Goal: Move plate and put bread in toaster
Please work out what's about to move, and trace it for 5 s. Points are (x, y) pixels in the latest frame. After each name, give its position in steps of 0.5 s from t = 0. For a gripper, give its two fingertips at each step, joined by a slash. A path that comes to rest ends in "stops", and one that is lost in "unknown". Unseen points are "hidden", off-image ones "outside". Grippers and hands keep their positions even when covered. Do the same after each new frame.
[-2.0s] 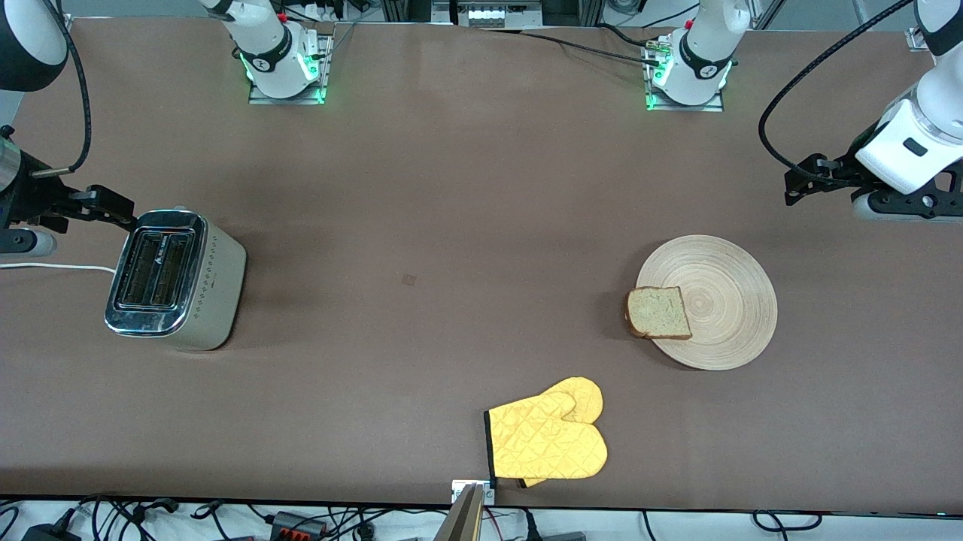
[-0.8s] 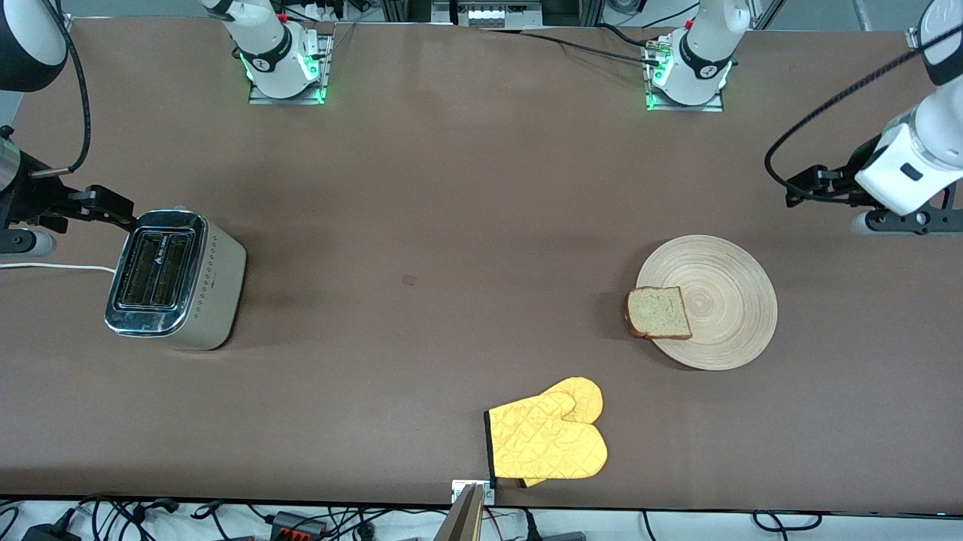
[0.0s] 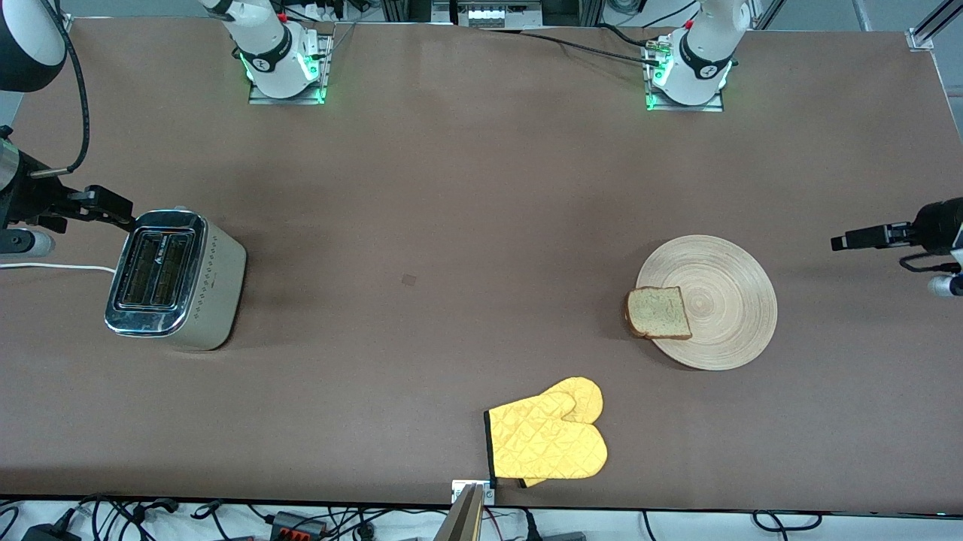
round wooden plate: (706, 302) (706, 302) (706, 302) (706, 303) (700, 298) (688, 288) (614, 282) (517, 277) (452, 266) (441, 261) (438, 260)
slice of bread: (658, 313) (658, 313) (658, 313) (658, 315) (651, 310) (636, 298) (561, 289) (463, 281) (398, 269) (392, 265) (390, 264)
robot's left gripper: (834, 244)/(876, 241) (802, 279)/(822, 285) (772, 298)/(780, 304) (755, 306)/(758, 308) (757, 306)/(758, 307) (751, 294)/(751, 295) (675, 300)/(675, 302) (560, 290)/(561, 292) (501, 274)/(502, 276) (487, 269)/(490, 272) (514, 279)/(525, 295)
robot's right gripper: (68, 227)/(130, 226) (68, 227)/(130, 226) (69, 227)/(131, 226) (69, 227)/(131, 226) (69, 227)/(130, 226) (69, 227)/(130, 226) (77, 228)/(137, 226) (78, 228)/(137, 226) (88, 229)/(146, 226) (143, 211)/(194, 204) (197, 215)/(244, 205)

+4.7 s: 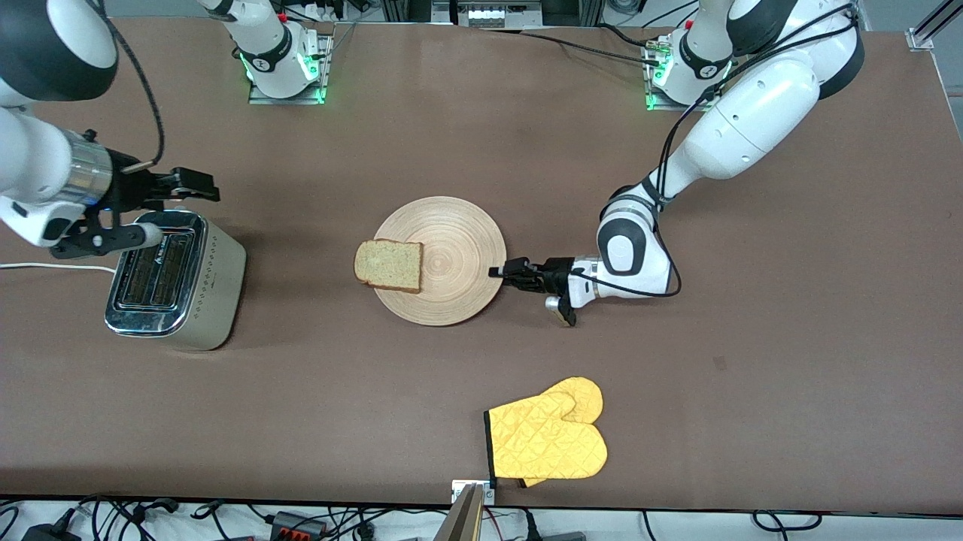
robot's left gripper: (489, 273)/(495, 279) (539, 279)/(549, 300) (630, 270)/(635, 298) (696, 249)/(711, 280) (763, 217)/(801, 250) (816, 201)/(876, 222) (823, 203)/(886, 209) (815, 197)/(876, 200) stops
robot's right gripper: (164, 205)/(214, 196) (217, 229)/(261, 220) (273, 254)/(307, 252) (318, 258)/(350, 258) (329, 265)/(357, 268) (342, 265)/(368, 267) (346, 269)/(373, 268) (349, 268)/(375, 267) (360, 266)/(381, 265) (367, 267)/(377, 266) (370, 268)/(372, 268)

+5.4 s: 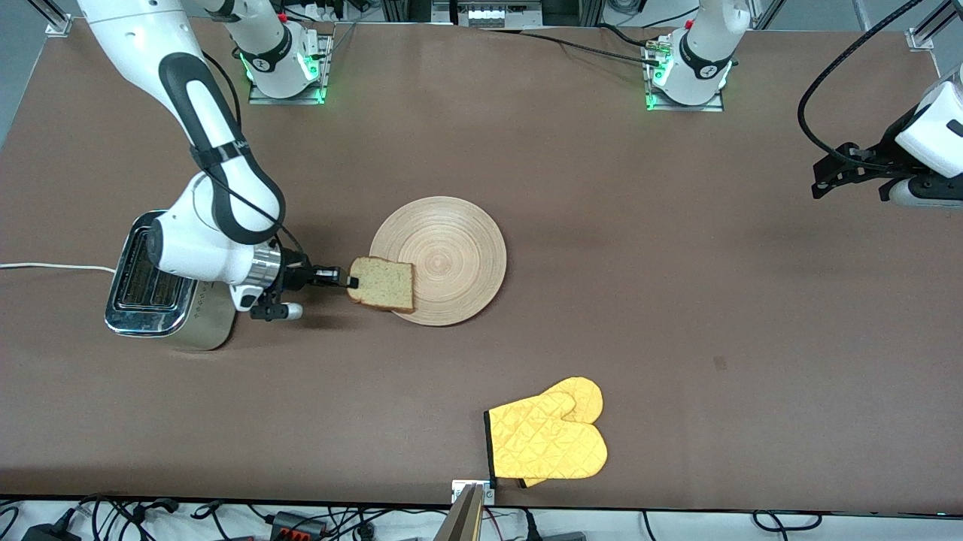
slice of bread: (382, 284) (322, 280) (218, 233) (171, 230) (145, 244) (125, 256) (140, 262) (146, 264) (153, 269) (156, 272) (161, 274)
robot's right gripper: (353, 283)/(355, 283) (297, 282)/(300, 281) (190, 237)/(194, 235) (49, 212)/(54, 212) (68, 238)/(73, 239) (94, 254)/(99, 255) (109, 259)/(113, 260) (113, 261)/(118, 262) (123, 269)/(127, 270) (130, 278)/(135, 279) (123, 284)/(147, 287)

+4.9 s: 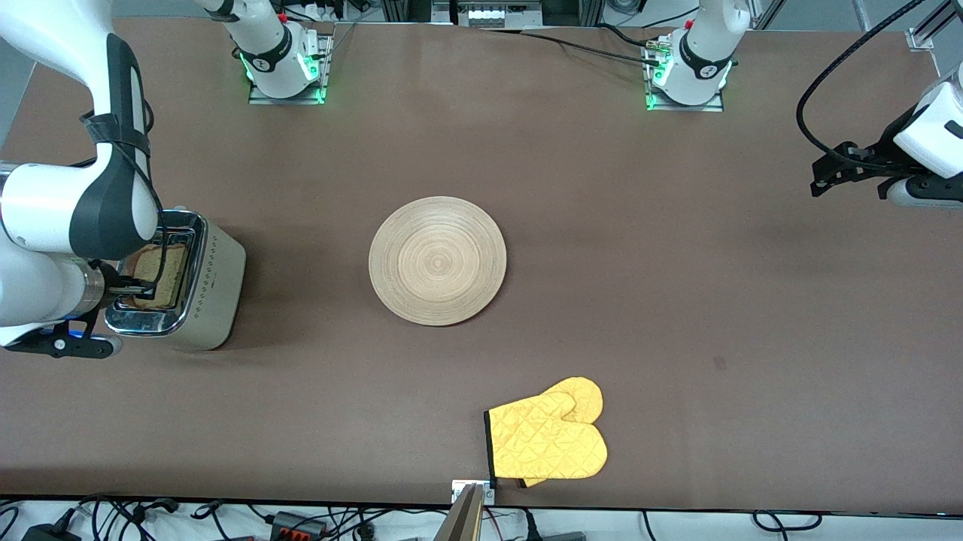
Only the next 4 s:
robot's right gripper: (126, 282)/(140, 284) (97, 264)/(154, 271) (99, 258)/(164, 260) (82, 284)/(148, 284) (65, 270)/(127, 271) (48, 250)/(107, 251) (67, 231)/(125, 229) (62, 232)/(122, 230) (69, 239)/(127, 238)

